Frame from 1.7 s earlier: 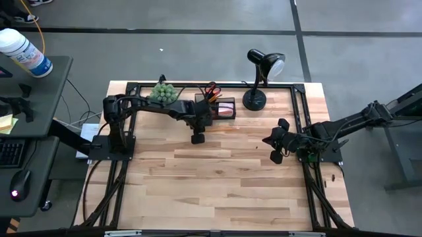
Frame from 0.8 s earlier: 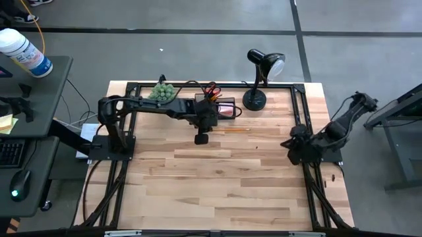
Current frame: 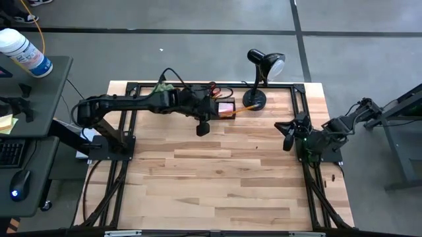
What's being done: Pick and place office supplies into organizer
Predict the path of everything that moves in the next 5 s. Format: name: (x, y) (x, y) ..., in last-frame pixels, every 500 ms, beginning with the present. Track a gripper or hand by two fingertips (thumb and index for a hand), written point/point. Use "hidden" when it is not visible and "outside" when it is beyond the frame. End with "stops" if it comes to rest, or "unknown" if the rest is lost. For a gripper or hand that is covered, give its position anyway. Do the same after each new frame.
orange pencil: (239, 110) (243, 108) (245, 108) (246, 108) (246, 109) (245, 109) (245, 109) (242, 114) (231, 108) (219, 99) (210, 95)
robot's left gripper: (219, 118)/(219, 118) (224, 117)/(224, 117) (225, 116)/(225, 116) (225, 117)/(225, 117) (225, 117)/(225, 117) (225, 117)/(225, 117) (225, 116)/(225, 116) (224, 113)/(223, 118) (209, 89)/(211, 97) (191, 76)/(194, 84) (173, 78)/(176, 86)
robot's right gripper: (274, 125)/(275, 124) (270, 115)/(273, 109) (262, 111)/(264, 104) (257, 106)/(259, 99) (256, 106)/(256, 101) (255, 104)/(255, 104) (255, 105)/(255, 104) (253, 107)/(253, 106) (247, 110)/(247, 110) (226, 94)/(226, 93) (208, 80)/(209, 79)

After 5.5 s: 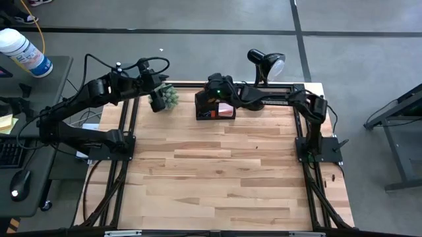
robot's left gripper: (169, 77)/(172, 85) (170, 77)/(173, 85) (171, 78)/(174, 86) (169, 90)/(172, 97) (162, 102)/(163, 106) (163, 110)/(163, 111) (159, 111)/(159, 112) (162, 119)/(162, 119) stops
robot's right gripper: (203, 85)/(204, 85) (202, 90)/(206, 89) (213, 92)/(218, 90) (223, 107)/(224, 107) (224, 121)/(224, 121) (226, 124)/(226, 124) (233, 120)/(233, 120) (244, 125)/(244, 125) (264, 129)/(264, 129) (278, 119)/(278, 119) (269, 120)/(269, 120)

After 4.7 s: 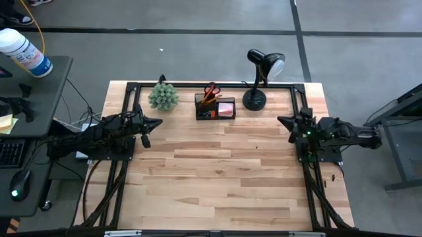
human hand: outside outside outside outside outside outside outside outside (0, 183)/(3, 178) (8, 180)/(16, 176) (15, 178)/(26, 175)
robot's right gripper: (277, 118)/(277, 118) (267, 122)/(267, 122) stops

